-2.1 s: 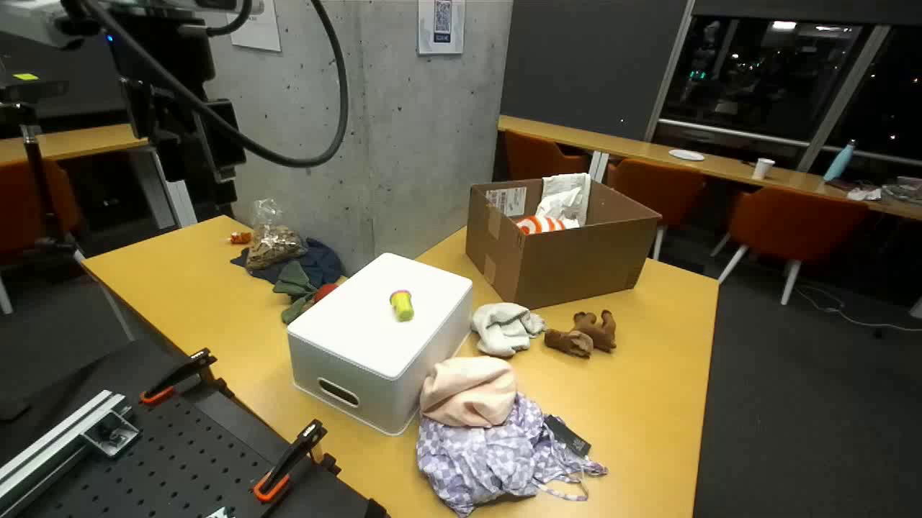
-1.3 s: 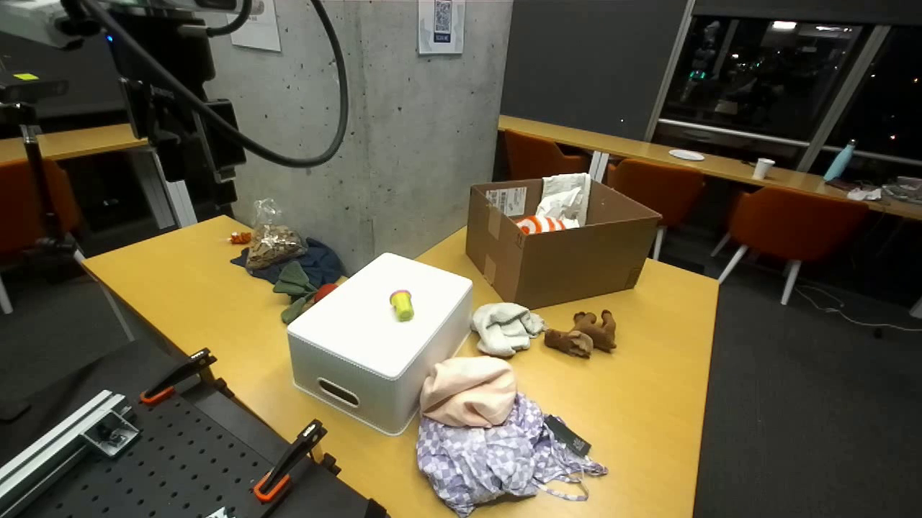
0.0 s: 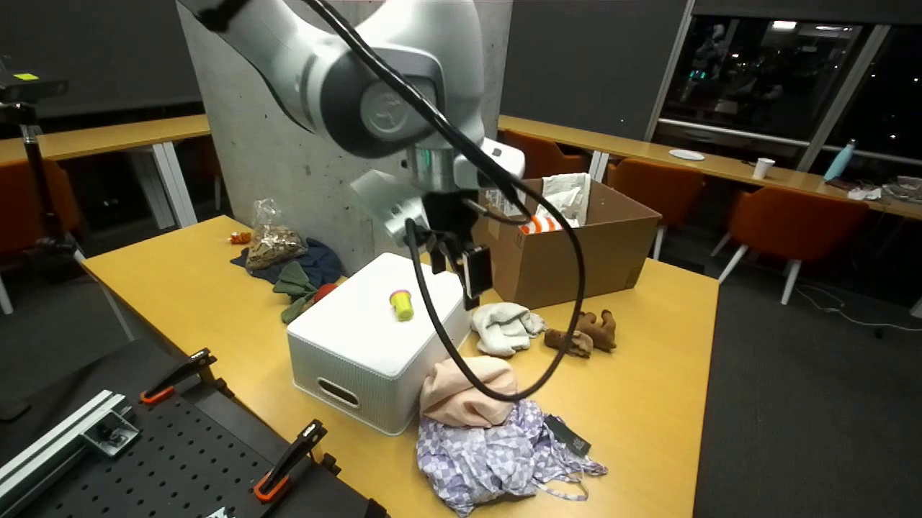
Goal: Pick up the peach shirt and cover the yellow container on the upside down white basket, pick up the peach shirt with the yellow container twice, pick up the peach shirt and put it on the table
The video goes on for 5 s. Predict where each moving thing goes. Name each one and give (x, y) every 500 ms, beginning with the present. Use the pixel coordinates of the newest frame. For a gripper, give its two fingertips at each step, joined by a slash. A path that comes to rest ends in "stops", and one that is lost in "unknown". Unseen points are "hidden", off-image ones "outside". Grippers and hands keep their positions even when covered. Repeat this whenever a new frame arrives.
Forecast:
peach shirt: (468, 391) (468, 391) (468, 392) (468, 392) (463, 383) (443, 348) (424, 313) (408, 294) (402, 310) stops
gripper: (471, 305)/(440, 274) (491, 358)/(466, 327) (487, 385)/(464, 355) (475, 391)/(457, 367) (470, 383)/(464, 376) (486, 344)/(485, 343) (455, 270)/(454, 270) (381, 234)/(373, 232) (404, 235)/(379, 228) (426, 280)/(385, 273) (421, 295)/(375, 296)

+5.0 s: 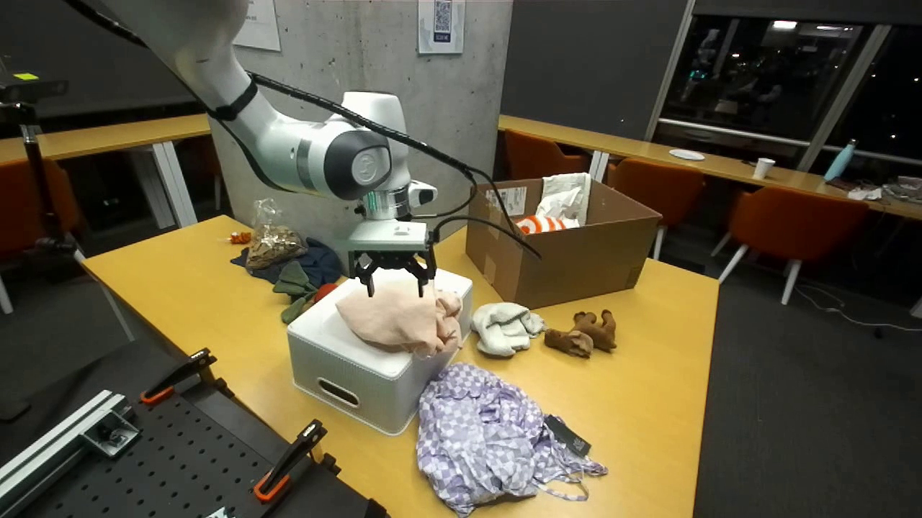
peach shirt: (401, 314) (401, 314) (401, 314) (402, 316) (406, 310) (412, 286) (418, 261) (431, 183) (417, 104) (393, 143) (374, 244)
gripper: (421, 295)/(375, 296) (419, 294)/(376, 300) (424, 303)/(383, 311) (416, 316)/(377, 323) (411, 316)/(388, 320) (411, 315)/(391, 318) (428, 273)/(407, 277) (449, 175)/(426, 182) (433, 76)/(405, 88) (413, 128)/(385, 136) (389, 235)/(366, 239)

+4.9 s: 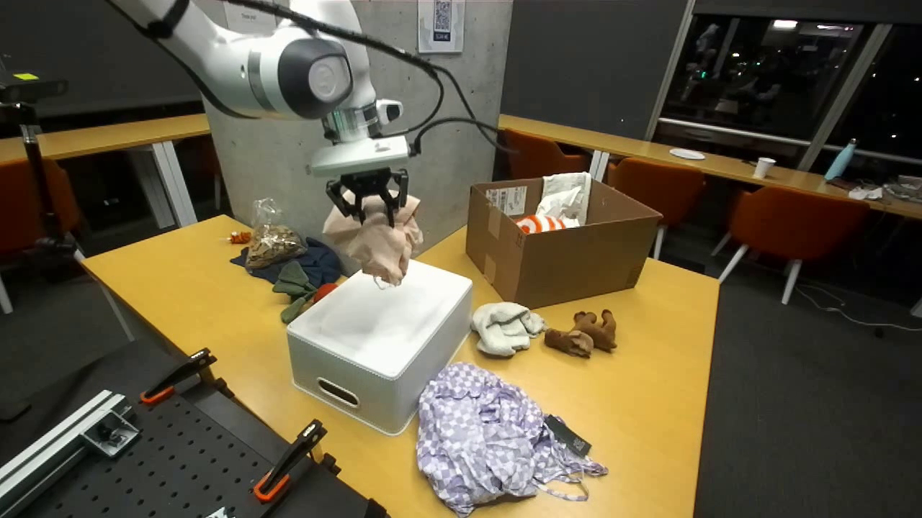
peach shirt: (375, 237) (372, 286) (375, 304) (375, 304) (375, 307) (377, 300) (408, 286) (441, 273) (465, 298) (480, 359) (495, 419)
small yellow container: hidden hidden hidden hidden hidden hidden hidden (373, 295) (377, 294) (384, 292) (392, 290)
gripper: (393, 225)/(369, 230) (389, 273)/(367, 276) (400, 277)/(370, 281) (402, 283)/(360, 285) (395, 304)/(369, 305) (386, 296)/(383, 296) (403, 219)/(400, 219) (445, 188)/(441, 188) (497, 232)/(493, 231) (494, 325)/(490, 323) (555, 367)/(543, 360)

